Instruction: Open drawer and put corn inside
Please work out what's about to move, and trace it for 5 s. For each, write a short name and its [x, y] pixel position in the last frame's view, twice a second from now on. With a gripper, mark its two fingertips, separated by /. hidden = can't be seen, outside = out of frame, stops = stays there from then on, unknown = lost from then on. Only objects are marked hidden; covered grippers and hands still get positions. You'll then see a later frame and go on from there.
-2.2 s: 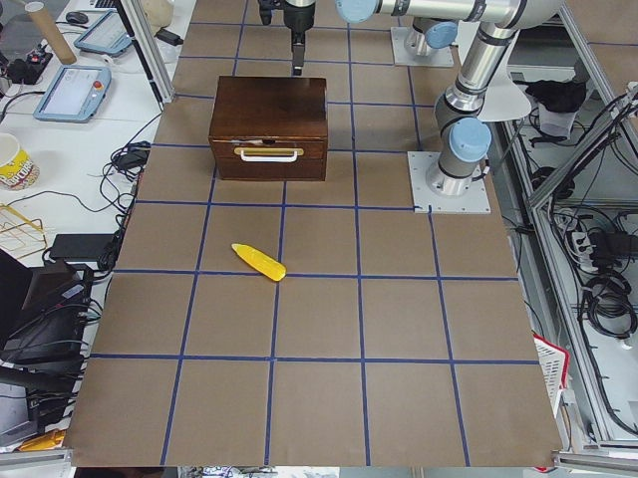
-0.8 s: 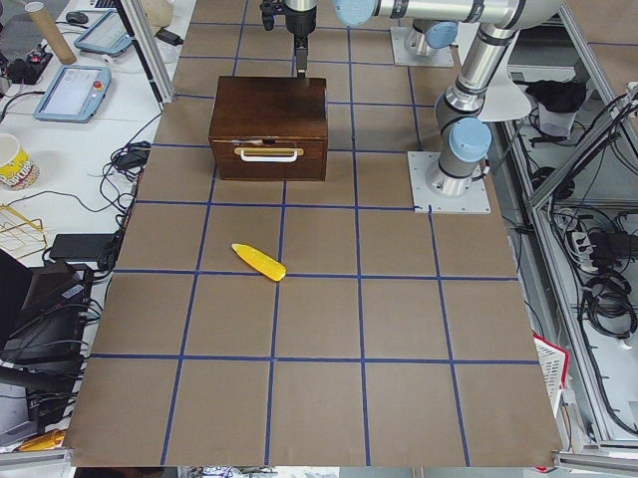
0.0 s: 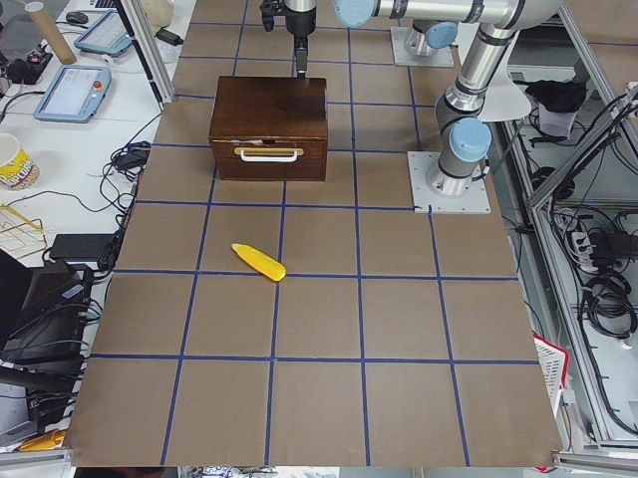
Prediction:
robot's left gripper: [301, 79]/[300, 59] [300, 79]/[300, 59] [299, 86]/[298, 64] [291, 116]/[290, 90] [284, 147]/[284, 120] [275, 165]/[274, 137] [272, 174]/[272, 146] [273, 177]/[272, 150] [272, 180]/[271, 153] stops

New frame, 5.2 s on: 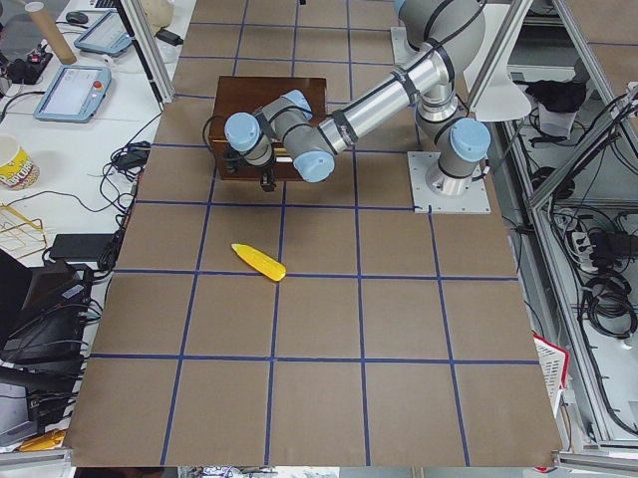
wooden drawer with white handle: [269, 146] [269, 148] [269, 149] [269, 154] [269, 159] [269, 165] [269, 168] stops
robot's left gripper: [274, 185]/[273, 158] [274, 186]/[274, 159] [274, 190]/[273, 163] [275, 199]/[274, 171] [277, 207]/[275, 179] [277, 213]/[275, 184] [279, 219]/[276, 190] [281, 223]/[277, 194] [280, 225]/[277, 196] [279, 239]/[281, 210] [267, 263]/[278, 236]

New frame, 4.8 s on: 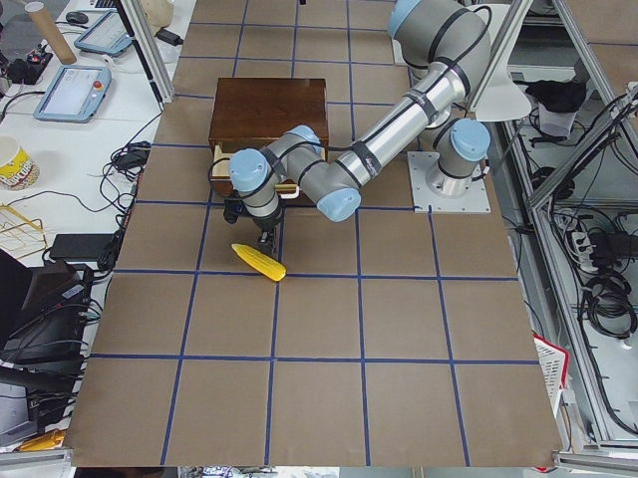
yellow corn cob: [260, 262] [260, 262] [260, 262] [260, 262] [260, 262] [258, 254] [256, 245] [254, 234] [254, 188] [255, 145] [262, 146]
robot's left gripper: [273, 250]/[280, 222] [262, 270]/[276, 245] [259, 275]/[276, 251] [258, 277]/[276, 256] [262, 275]/[273, 261] [264, 271]/[270, 264] [261, 268]/[267, 262] [259, 245]/[265, 239] [262, 189]/[267, 183] [266, 153]/[268, 146] [275, 153]/[274, 146]

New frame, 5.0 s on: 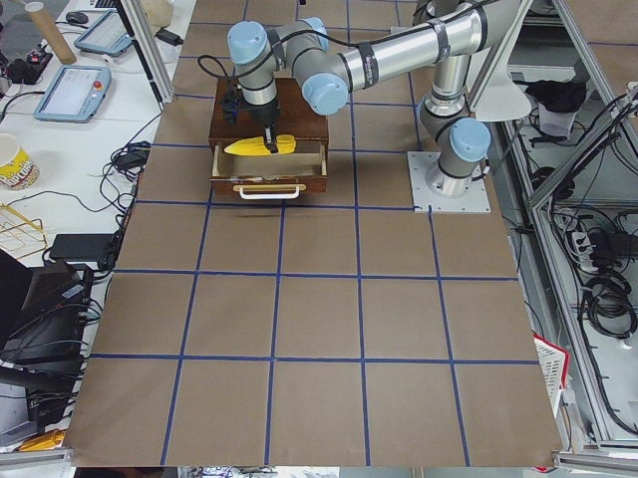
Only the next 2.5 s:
yellow corn cob: [262, 146] [268, 156] [274, 166] [278, 172] stops
robot's left gripper: [276, 153]/[275, 146] [283, 162]/[283, 155] [283, 168]/[283, 154] [278, 161]/[279, 140] [281, 111]/[282, 90] [295, 77]/[298, 57]

